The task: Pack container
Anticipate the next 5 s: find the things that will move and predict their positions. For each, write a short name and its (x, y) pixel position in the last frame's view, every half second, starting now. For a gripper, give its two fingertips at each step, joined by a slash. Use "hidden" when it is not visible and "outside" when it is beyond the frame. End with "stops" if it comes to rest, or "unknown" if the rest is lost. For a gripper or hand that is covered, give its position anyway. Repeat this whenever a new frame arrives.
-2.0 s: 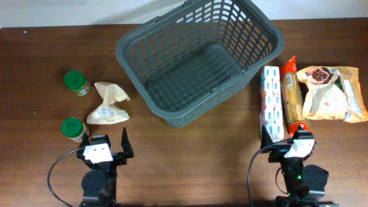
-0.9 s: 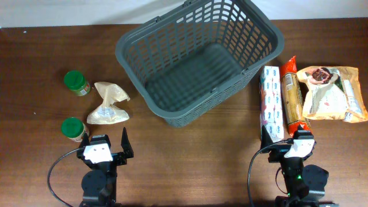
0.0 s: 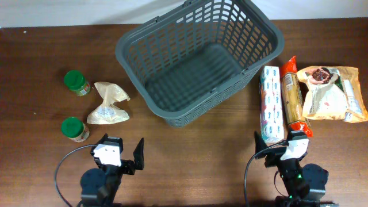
gray plastic basket: (200, 61) (200, 61) (200, 61) (200, 61) (200, 61) (199, 59) (198, 54) (203, 54) stops
robot's left gripper: (112, 137)/(141, 139) (97, 117)/(130, 118) (78, 65)/(102, 67) (160, 129)/(160, 129) (190, 134)/(190, 134) (190, 126)/(190, 126) (177, 116)/(177, 116) (165, 110)/(165, 110) (149, 107)/(149, 107) (99, 97)/(105, 97) (66, 105)/(74, 103)
robot's right gripper: (256, 132)/(285, 128) (269, 140)/(303, 132) (284, 105)/(309, 104) (286, 52)/(286, 52) (259, 38)/(259, 38) (254, 52)/(254, 52) (258, 59)/(258, 59) (252, 70)/(252, 70) (274, 50)/(274, 50) (315, 50)/(315, 50) (283, 48)/(283, 48)

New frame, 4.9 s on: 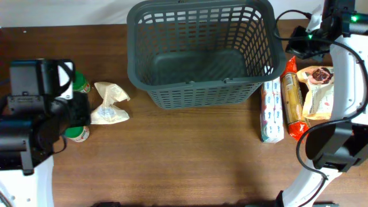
gray plastic basket: (205, 54) (198, 53) (190, 53) stops
tan printed food pouch: (332, 93) (332, 93) (332, 93) (332, 93) (332, 93) (332, 93) (332, 95) (332, 95) (330, 63) (308, 28) (201, 38)
robot's left gripper: (72, 103)/(80, 102) (55, 107)/(71, 103) (49, 108)/(78, 101) (44, 110)/(83, 100) stops
robot's right gripper: (286, 49)/(286, 49) (270, 45)/(270, 45) (262, 43)/(262, 43) (311, 49)/(328, 55) (320, 70)/(353, 77) (318, 91)/(347, 99) (320, 99)/(333, 102) (324, 99)/(326, 100) (324, 67)/(325, 68) (297, 22)/(299, 22) (209, 39)/(211, 39)

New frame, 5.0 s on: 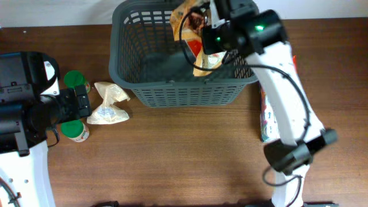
tan printed food pouch: (201, 38) (203, 57) (203, 66) (202, 67) (202, 67) (202, 67) (202, 67) (202, 67) (202, 68) (201, 71) (200, 74)
red-ended spaghetti packet: (295, 99) (295, 99) (295, 99) (295, 100) (294, 100) (302, 80) (312, 55) (292, 39) (230, 37) (194, 46) (196, 52)
robot's right gripper: (209, 39)/(211, 39) (206, 64)/(209, 63) (208, 36)/(233, 31) (337, 13)/outside (294, 84)/(315, 92) (285, 99)/(298, 103) (300, 91)/(301, 92) (284, 10)/(286, 9) (208, 13)/(209, 11) (193, 45)/(198, 33) (215, 30)/outside

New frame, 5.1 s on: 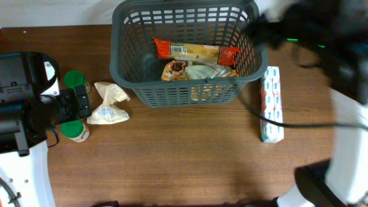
long tissue multipack: (271, 104) (271, 104) (281, 95) (291, 85) (301, 76) (230, 48) (194, 41) (183, 50) (172, 59) stops
robot's right gripper: (242, 21)/outside (320, 38)/(350, 49) (265, 82)/(286, 91) (266, 102)/(274, 105) (297, 76)/(298, 77) (264, 23)/(267, 20) (200, 50)/(201, 48) (191, 58)/(192, 45) (203, 53)/(221, 29) (358, 9)/outside (337, 48)/outside

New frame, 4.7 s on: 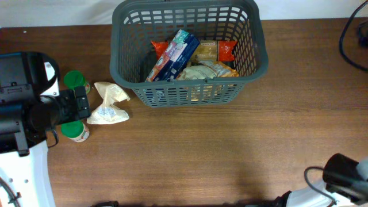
cream-colored plastic bag: (109, 104) (109, 104) (109, 104) (109, 104) (112, 103) (107, 88) (102, 50) (149, 17) (204, 51) (203, 61) (203, 62)
robot's left gripper: (42, 110)/(83, 101) (52, 106)/(90, 97) (65, 84)/(98, 75) (85, 100)/(111, 95) (101, 103)/(120, 104) (114, 108)/(114, 108) (88, 38)/(88, 38) outside (202, 53)/(202, 53) (179, 18)/(197, 45) (25, 38)/(60, 30)
robot's right gripper: (359, 27)/outside (332, 54)/(363, 66) stops

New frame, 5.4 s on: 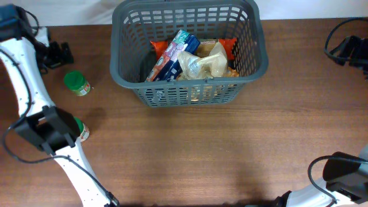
green-lidded jar with green label: (77, 83) (77, 83) (77, 83) (77, 85) (73, 44) hidden hidden (147, 62) stops
robot's left gripper: (51, 75)/(76, 64) (70, 88)/(93, 78) (76, 94)/(94, 87) (79, 93)/(91, 88) (68, 63)/(81, 58) (137, 6)/(153, 23) (150, 40)/(160, 52) (136, 37)/(159, 53) (24, 18)/(69, 20) (50, 119)/(74, 106) (76, 139)/(97, 128)

